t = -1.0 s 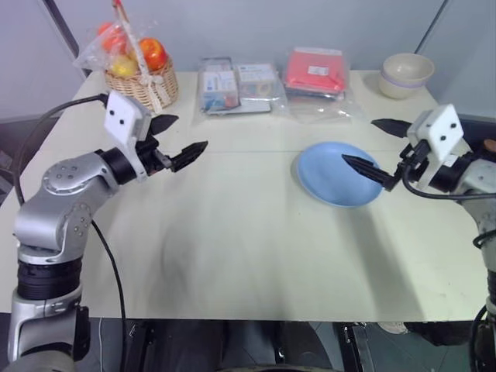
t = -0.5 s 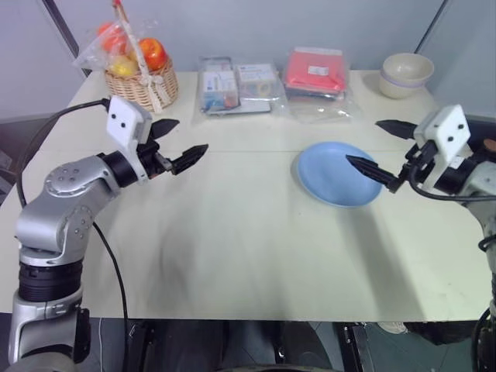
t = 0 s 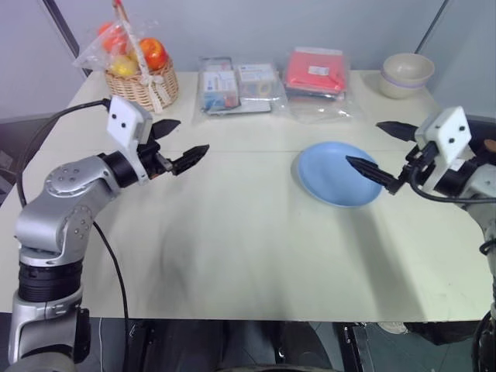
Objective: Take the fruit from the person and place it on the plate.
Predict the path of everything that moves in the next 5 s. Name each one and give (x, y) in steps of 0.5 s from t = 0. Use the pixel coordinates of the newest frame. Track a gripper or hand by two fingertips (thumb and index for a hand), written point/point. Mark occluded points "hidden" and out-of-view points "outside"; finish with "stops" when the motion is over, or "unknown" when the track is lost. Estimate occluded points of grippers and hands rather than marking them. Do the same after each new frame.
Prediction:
yellow mango: hidden (434, 12) (250, 46) (235, 50) (229, 47) (229, 51) (269, 91) (316, 127) (344, 153) (332, 168) (363, 188)
left gripper: (181, 122)/(209, 145) (182, 122)/(211, 145) (187, 120)/(215, 143) (200, 63)/(233, 72) (213, 66)/(246, 75) (222, 63)/(250, 72) (263, 98)/(281, 115) (308, 129)/(319, 153) (335, 151)/(343, 175) (324, 164)/(331, 188) (324, 155)/(333, 190)
right gripper: (376, 124)/(346, 157) (376, 127)/(346, 158) (376, 127)/(345, 158) (374, 125)/(343, 156) (375, 124)/(343, 155) (377, 126)/(343, 157) (397, 128)/(361, 160) (412, 168)/(378, 198) (418, 174)/(377, 202) (420, 177)/(377, 203) (420, 179)/(376, 205)
person's hand: outside (431, 0)/(408, 16) (238, 38)/(231, 31) (224, 40)/(215, 35) (217, 36)/(209, 32) (215, 40)/(208, 36) outside (470, 153)/(466, 143) stops

